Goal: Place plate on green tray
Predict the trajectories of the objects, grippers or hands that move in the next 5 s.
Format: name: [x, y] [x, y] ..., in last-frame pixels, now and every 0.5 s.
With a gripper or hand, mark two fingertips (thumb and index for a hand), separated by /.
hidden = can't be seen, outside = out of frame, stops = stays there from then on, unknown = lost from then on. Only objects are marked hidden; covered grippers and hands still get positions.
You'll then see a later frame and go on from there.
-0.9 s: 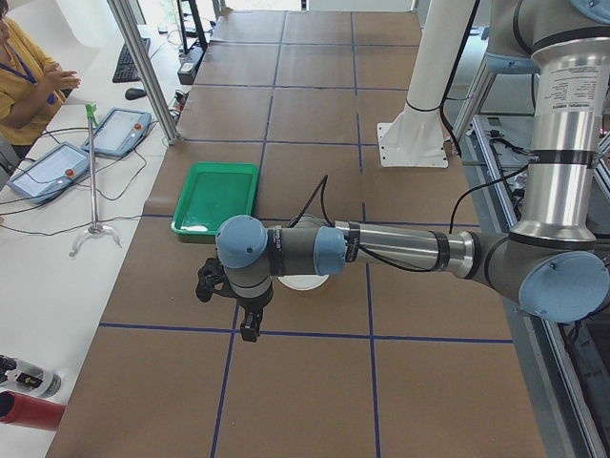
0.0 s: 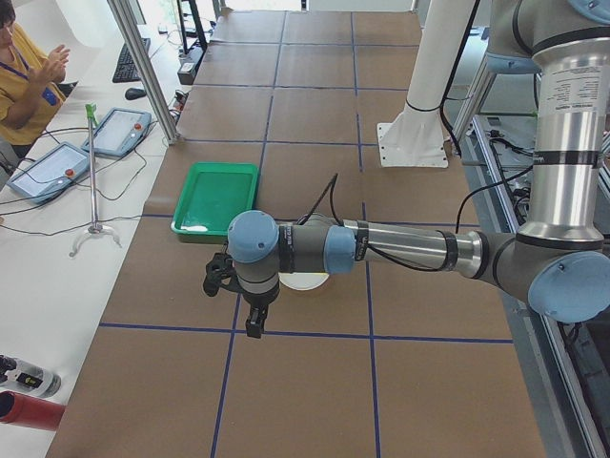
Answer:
white plate with yellow utensil: [303, 265] [303, 265] [303, 265] [303, 265] [303, 265] [303, 265] [300, 260] [288, 240] [258, 223] [228, 205] [209, 193]
black robot gripper: [254, 338]/[255, 331] [273, 321]/[274, 314] [288, 308]/[288, 302] [290, 309]/[291, 302] [293, 306]/[293, 300] [295, 304]/[296, 298] [296, 295]/[296, 290] [290, 271]/[290, 266] [261, 252]/[261, 247] [232, 232]/[233, 228] [214, 219]/[215, 215]
human hand on the left: [51, 54]/[63, 45] [54, 63]/[69, 63] [52, 66]/[68, 70] [39, 54]/[50, 55] [33, 59]/[45, 62] [27, 63]/[40, 69] [24, 64]/[36, 71] [29, 57]/[40, 62] [53, 60]/[63, 69] [76, 63]/[87, 75] [93, 66]/[103, 80]
human hand on the right: [58, 55]/[70, 51] [55, 62]/[70, 67] [54, 66]/[70, 75] [57, 63]/[68, 65] [48, 67]/[54, 70] [40, 71]/[40, 75] [34, 71]/[31, 77] [40, 63]/[35, 69] [60, 62]/[59, 71] [80, 61]/[84, 73] [94, 60]/[101, 74]

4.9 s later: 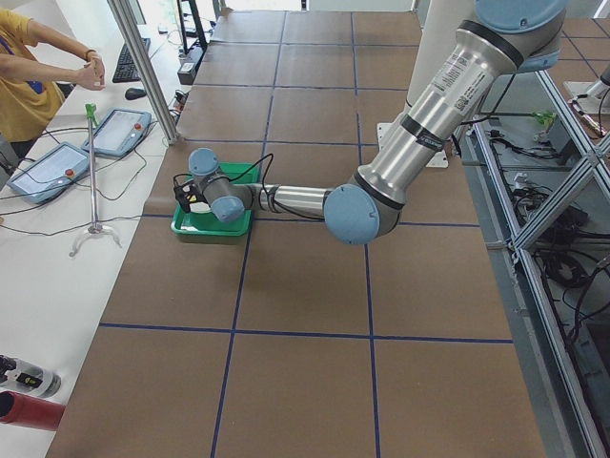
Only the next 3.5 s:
black robot gripper: [212, 219]/[213, 215] [219, 219]/[220, 215] [214, 237]/[215, 232] [207, 257]/[209, 252] [200, 278]/[202, 272] [218, 308]/[220, 302] [236, 339]/[238, 332] [247, 356]/[249, 349]

